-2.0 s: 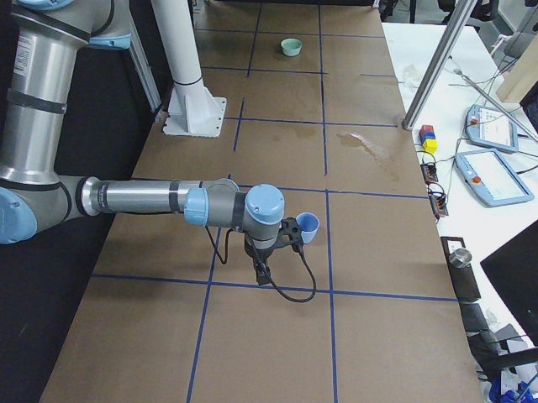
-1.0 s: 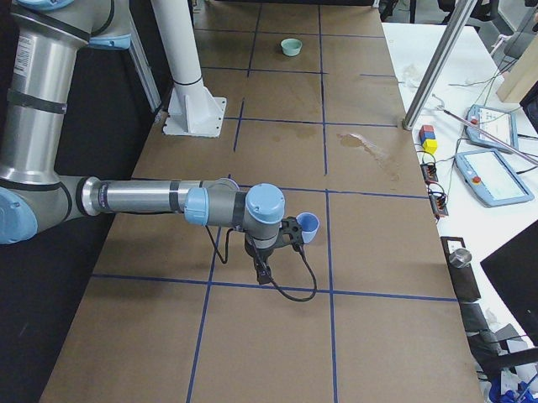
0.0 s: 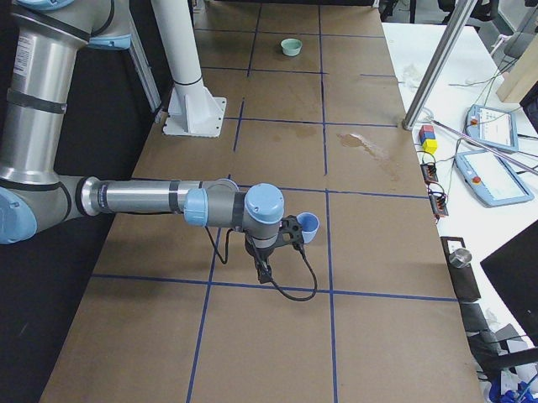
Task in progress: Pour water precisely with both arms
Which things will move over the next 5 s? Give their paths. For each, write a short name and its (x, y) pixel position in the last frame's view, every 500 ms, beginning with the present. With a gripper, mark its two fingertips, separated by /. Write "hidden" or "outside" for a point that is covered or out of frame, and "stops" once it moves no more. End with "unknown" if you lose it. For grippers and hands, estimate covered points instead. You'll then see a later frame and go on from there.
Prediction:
robot's left gripper: outside outside outside/(294, 5) (295, 16)/(294, 22) (293, 28)/(291, 35) (296, 33)/(295, 39) (296, 36)/(295, 42) (295, 39)/(295, 44) (295, 42)/(295, 45) (296, 44)/(296, 44) (299, 46)/(299, 46)

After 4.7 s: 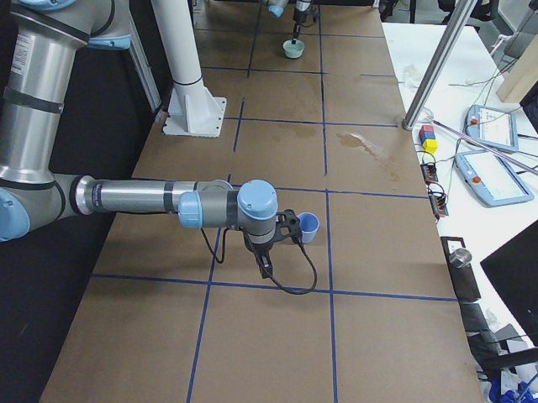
light green bowl: (293, 49) (298, 51) (295, 69) (288, 91) (284, 105) (286, 109) (287, 113) stops
robot's left gripper: (296, 45)/(296, 45) (301, 48)/(301, 48) (298, 63)/(298, 63) (288, 88)/(288, 89) (286, 105)/(286, 106) (286, 110)/(286, 110) (289, 111)/(289, 111) (289, 111)/(289, 111) (289, 109)/(289, 112) (291, 99)/(291, 105) (292, 87)/(292, 92)
robot's right gripper: (256, 245)/(264, 272) (256, 245)/(264, 272) (256, 245)/(264, 272) (256, 245)/(264, 272) (256, 244)/(264, 272) (256, 243)/(264, 271) (256, 242)/(264, 270) (255, 241)/(263, 268) (256, 237)/(265, 264) (261, 230)/(271, 256) (268, 216)/(275, 240)

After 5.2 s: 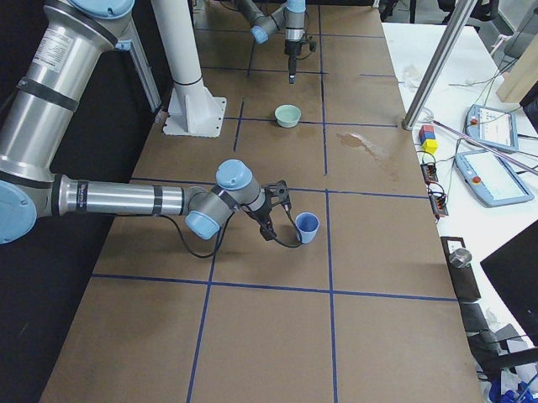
robot's left gripper: (293, 82)/(293, 87) (295, 75)/(295, 79) (295, 71)/(296, 76) (295, 69)/(296, 73) (294, 65)/(295, 69) (294, 62)/(294, 66) (294, 62)/(295, 65) stops
robot's right gripper: (269, 213)/(275, 236) (272, 211)/(274, 234) (279, 212)/(278, 234) (281, 217)/(280, 239) (288, 217)/(287, 238) (294, 217)/(293, 238) (296, 219)/(295, 239) (297, 220)/(296, 241) (302, 220)/(300, 241) (306, 220)/(305, 241) (309, 218)/(308, 239)

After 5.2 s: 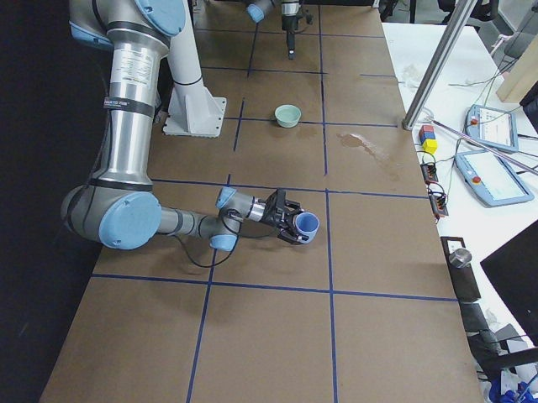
blue cup: (307, 228) (311, 222) (315, 216) (314, 198) (313, 180) (307, 158) (295, 130) (293, 116) (292, 111) (292, 109) (292, 107)
robot's right gripper: (310, 218)/(308, 239) (312, 217)/(311, 236) (317, 211)/(317, 229) (325, 190)/(327, 206) (317, 167)/(320, 180) (304, 145)/(308, 157) (296, 122)/(299, 131) (295, 110)/(298, 116) (293, 108)/(297, 109) (292, 110)/(297, 106) (292, 109)/(298, 101)

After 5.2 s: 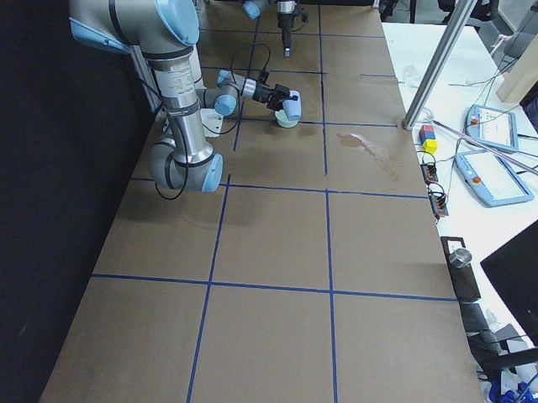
blue cup: (292, 106) (292, 106) (292, 106) (292, 101) (293, 96) (293, 96) (293, 100) (292, 109) (293, 129) (296, 155) (297, 178)
robot's left gripper: (288, 55)/(289, 59) (288, 54)/(289, 58) (288, 54)/(289, 58) (288, 54)/(289, 58) (288, 55)/(289, 58) (287, 55)/(289, 59) (287, 59)/(288, 63) (289, 64)/(291, 69) (288, 67)/(290, 72) (287, 70)/(288, 75) (286, 71)/(288, 76)
robot's right gripper: (292, 110)/(298, 100) (292, 111)/(298, 99) (292, 112)/(298, 98) (293, 109)/(299, 94) (293, 107)/(299, 91) (294, 101)/(300, 86) (293, 102)/(299, 95) (293, 103)/(296, 108) (300, 118)/(299, 129) (303, 146)/(301, 160) (303, 182)/(300, 199)

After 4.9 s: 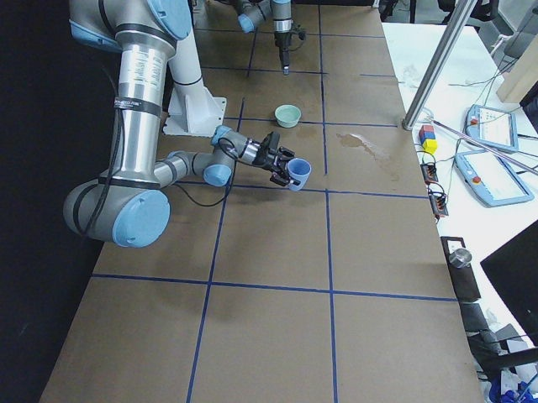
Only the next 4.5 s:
blue cup: (298, 174) (297, 190) (297, 207) (297, 224) stops
robot's right gripper: (303, 173)/(300, 190) (304, 202)/(301, 219) (303, 211)/(300, 229) (303, 217)/(300, 235) (304, 215)/(300, 233) (303, 216)/(300, 233) (302, 213)/(299, 233) (302, 206)/(299, 227) (303, 204)/(299, 225) (308, 203)/(305, 225)

